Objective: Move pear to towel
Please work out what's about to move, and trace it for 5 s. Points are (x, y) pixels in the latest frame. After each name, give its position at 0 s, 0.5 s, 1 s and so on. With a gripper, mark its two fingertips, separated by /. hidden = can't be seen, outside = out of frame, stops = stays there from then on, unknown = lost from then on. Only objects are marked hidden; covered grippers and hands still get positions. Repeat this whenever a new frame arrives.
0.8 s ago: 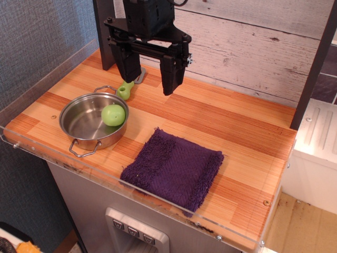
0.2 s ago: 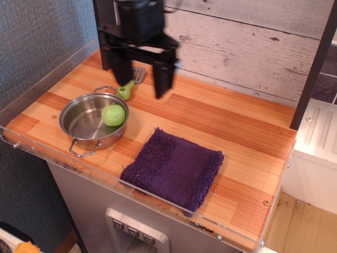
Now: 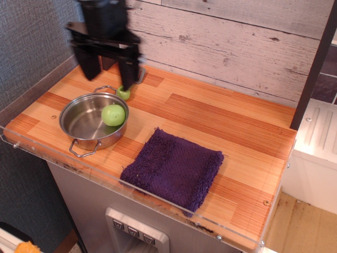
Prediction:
green pear: (113, 115) (113, 115) (113, 115) (113, 115) (115, 115) (118, 113) (119, 111) (121, 110) (118, 114) (111, 117) (111, 114)
steel pot with two handles: (94, 121) (94, 121) (94, 121) (94, 121) (97, 122) (103, 122) (105, 121) (106, 118) (108, 116) stops
black robot gripper: (92, 78)/(128, 89) (86, 90)/(119, 102) (84, 101)/(116, 113) (88, 109)/(119, 122) (90, 113)/(119, 126) (94, 120)/(122, 133) (99, 124)/(121, 134) (103, 123)/(117, 128) (102, 110)/(112, 114) (96, 113)/(118, 120) (93, 118)/(123, 128)

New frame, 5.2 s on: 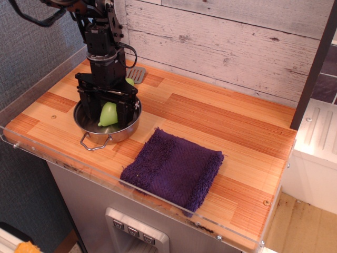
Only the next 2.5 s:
green pear: (110, 114) (116, 106) (140, 105) (157, 144) (156, 149) (154, 149)
black robot gripper: (94, 120)/(124, 129) (105, 109)/(130, 116) (128, 107)/(156, 116) (142, 143)/(173, 155) (137, 133)/(172, 146) (130, 103)/(166, 116)

